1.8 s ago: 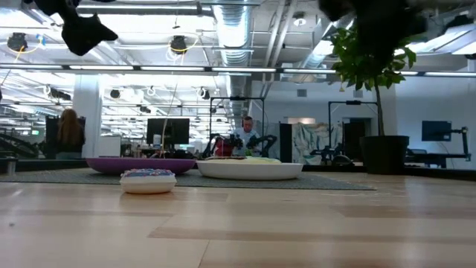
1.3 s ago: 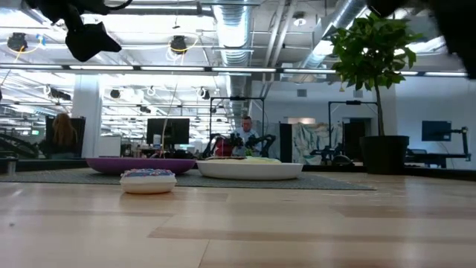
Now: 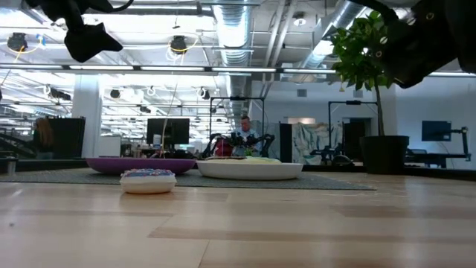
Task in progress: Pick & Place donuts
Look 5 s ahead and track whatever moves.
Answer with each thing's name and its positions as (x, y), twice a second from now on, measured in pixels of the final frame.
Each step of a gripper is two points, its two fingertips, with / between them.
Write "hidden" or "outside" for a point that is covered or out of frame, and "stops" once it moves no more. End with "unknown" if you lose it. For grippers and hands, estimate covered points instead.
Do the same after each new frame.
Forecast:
large blue-iced donut: hidden hidden hidden hidden hidden hidden hidden hidden (396, 135) (363, 134) (274, 123)
robot's right gripper: outside outside outside outside outside outside outside outside (415, 148)/(418, 146) (364, 143)/(363, 141) (267, 123)/(273, 127)

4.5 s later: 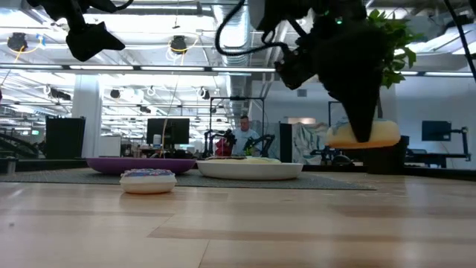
large blue-iced donut: (363, 134) (274, 123) (266, 138) (270, 148) (270, 158) stops
robot's left gripper: (124, 45)/(116, 10) (124, 46)/(116, 11) (126, 47)/(118, 13) (125, 48)/(118, 14) (124, 48)/(117, 14) (124, 48)/(117, 14) (124, 48)/(117, 14) (124, 48)/(117, 14) (123, 48)/(116, 13) (125, 48)/(117, 14) (137, 57)/(132, 29)
robot's right gripper: (364, 143)/(363, 141) (267, 123)/(273, 127) (250, 140)/(258, 143) (258, 146)/(266, 148) (259, 164)/(267, 164) (261, 163)/(270, 163) (260, 163)/(269, 163) (257, 162)/(273, 164) (263, 148)/(279, 151) (271, 101)/(281, 108) (328, 85)/(328, 86)

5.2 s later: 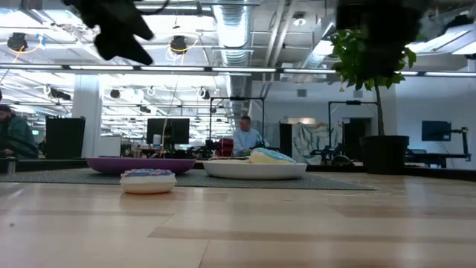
small sprinkled donut: (148, 181) (148, 181) (148, 181) (148, 181) (148, 181) (148, 181) (148, 181) (147, 182) (157, 163) (167, 142) (170, 139)
robot's left gripper: (152, 61)/(152, 37) (169, 76)/(175, 60) (149, 114)/(146, 108) (156, 148)/(144, 153) (152, 170)/(141, 175) (156, 171)/(147, 176) (159, 189)/(154, 197) (156, 191)/(150, 199) (154, 193)/(150, 199) (156, 165)/(151, 167) (204, 129)/(204, 127)
robot's right gripper: (358, 81)/(358, 82) (410, 97)/(410, 97) (414, 103)/(414, 103) (407, 96)/(407, 96) (405, 93)/(405, 93) stops

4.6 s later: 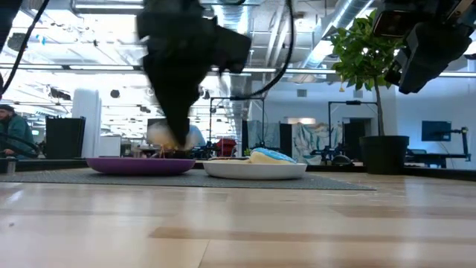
small sprinkled donut: (170, 137) (170, 140) (170, 144) hidden (160, 157) (160, 157) (160, 157) (159, 158) hidden hidden hidden
robot's left gripper: (177, 149)/(176, 148) (192, 131)/(192, 130) (176, 146)/(180, 144) (170, 159)/(173, 158) (165, 160)/(169, 159) (163, 160)/(168, 160) (163, 160)/(168, 160) (162, 161)/(169, 159) (160, 155)/(168, 154) (178, 130)/(190, 122) (210, 93)/(215, 73)
robot's right gripper: (404, 93)/(404, 93) (401, 89)/(401, 89) (372, 95)/(372, 95) (350, 94)/(350, 94) (347, 94)/(347, 94) (347, 94)/(347, 94) (347, 94)/(347, 94) (347, 94)/(347, 94) (347, 94)/(347, 94) (345, 93)/(345, 93) (330, 80)/(330, 80)

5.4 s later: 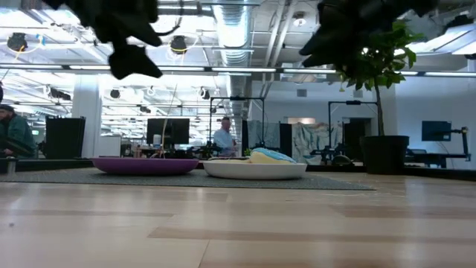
small pale donut: hidden hidden hidden hidden hidden hidden hidden hidden hidden (446, 147) (354, 118)
robot's left gripper: (164, 74)/(162, 46) (128, 58)/(124, 30) (124, 57)/(124, 27) (126, 60)/(130, 32) (127, 62)/(134, 35) (127, 62)/(134, 35) (127, 62)/(134, 35) (126, 63)/(133, 37) (127, 63)/(133, 37) (127, 63)/(133, 37) (123, 67)/(128, 43)
robot's right gripper: (301, 58)/(303, 66) (330, 103)/(337, 112) (433, 124)/(418, 126) outside outside outside outside outside outside outside/(475, 168) (354, 119)/(353, 125)

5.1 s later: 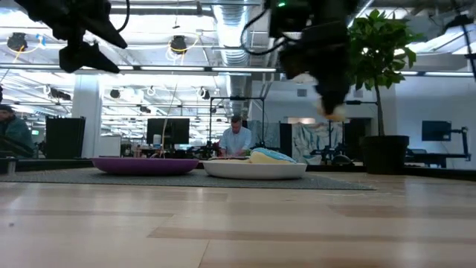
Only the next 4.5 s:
small pale donut: (331, 110) (202, 103) (171, 141) (183, 152) (182, 159) (178, 161) stops
robot's left gripper: (121, 70)/(126, 47) (114, 77)/(120, 55) (113, 78)/(117, 58) (113, 78)/(116, 59) (113, 78)/(117, 59) (113, 78)/(117, 59) (115, 77)/(117, 60) (113, 78)/(115, 61) (121, 72)/(122, 56) (153, 54)/(148, 39)
robot's right gripper: (332, 116)/(333, 122) (195, 107)/(202, 113) (160, 140)/(170, 146) (177, 156)/(187, 159) (176, 157)/(192, 162) (175, 153)/(192, 158) (182, 111)/(196, 118) (201, 111)/(203, 112) (269, 96)/(269, 96) (318, 95)/(318, 95)

